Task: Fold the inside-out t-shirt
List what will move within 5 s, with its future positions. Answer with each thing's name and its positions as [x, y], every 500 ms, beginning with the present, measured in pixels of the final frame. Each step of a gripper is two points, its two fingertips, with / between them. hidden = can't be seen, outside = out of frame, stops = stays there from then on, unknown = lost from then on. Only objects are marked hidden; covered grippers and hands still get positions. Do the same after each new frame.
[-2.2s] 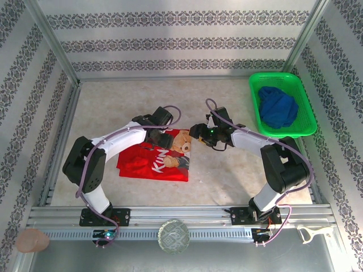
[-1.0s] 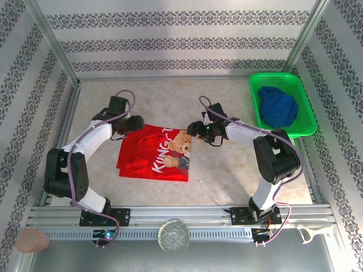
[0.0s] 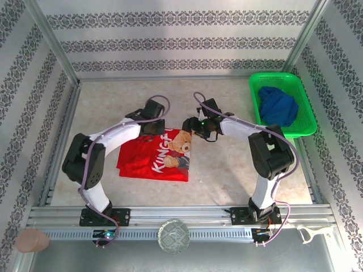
red printed t-shirt: [155, 154] [155, 152] [155, 152] [156, 152] [164, 151] [185, 145] [189, 143] stops
robot's left gripper: [158, 129]/[159, 129] [120, 129]/[132, 124] [151, 146]/[162, 141] [133, 155]/[144, 146] [138, 157]/[149, 148] [157, 133]/[168, 125] [162, 115]/[173, 108] [170, 122]/[182, 114] [166, 119]/[178, 112] [173, 149]/[186, 143] [163, 125]/[178, 121]
robot's right gripper: [184, 129]/[194, 133] [182, 130]/[192, 134] [180, 131]/[190, 134] [188, 135]/[188, 135] [197, 137]/[197, 137] [215, 157]/[216, 158] [214, 138]/[221, 142] [197, 117]/[202, 120] [200, 113]/[205, 117] [206, 147]/[211, 150] [208, 120]/[219, 127]

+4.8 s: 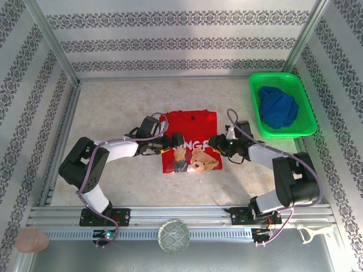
red printed t-shirt: [190, 142] [190, 142] [190, 142] [190, 142] [191, 142] [191, 141] [189, 136] [187, 129] [187, 127] [189, 127] [190, 126]
robot's left gripper: [170, 148]/[184, 142] [150, 109]/[165, 103] [154, 124]/[170, 121] [158, 124]/[173, 122] [167, 125]/[177, 122] [169, 123]/[176, 120] [174, 120]/[174, 120] [169, 110]/[169, 110] [166, 71]/[166, 71] [165, 111]/[165, 111] [168, 120]/[168, 120]
robot's right gripper: [208, 143]/[213, 147] [212, 110]/[227, 117] [212, 119]/[224, 125] [202, 120]/[214, 124] [201, 120]/[211, 124] [208, 122]/[211, 124] [207, 121]/[207, 122] [206, 112]/[206, 112] [206, 73]/[206, 73] [205, 115]/[205, 115] [211, 131]/[211, 131]

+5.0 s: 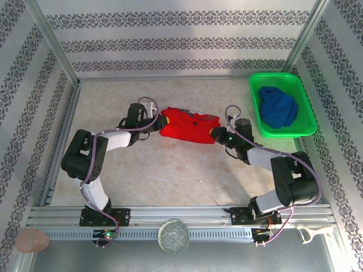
red printed t-shirt: [190, 126] [191, 120] [191, 121] [188, 121] [175, 118] [163, 115] [143, 111] [127, 108] [124, 107] stops
robot's left gripper: [168, 120]/[168, 120] [174, 112]/[174, 112] [162, 96]/[172, 93] [161, 114]/[172, 112] [164, 123]/[175, 121] [163, 121]/[163, 121] [117, 111]/[117, 111] [93, 109]/[110, 106] [79, 91]/[98, 86] [104, 119]/[126, 119] [107, 136]/[126, 136]
robot's right gripper: [211, 131]/[211, 131] [213, 121]/[215, 123] [220, 112]/[225, 117] [217, 127]/[225, 134] [207, 126]/[212, 130] [216, 120]/[221, 125] [223, 129]/[229, 134] [221, 132]/[230, 140] [229, 126]/[244, 135] [244, 125]/[264, 132] [244, 123]/[264, 127]

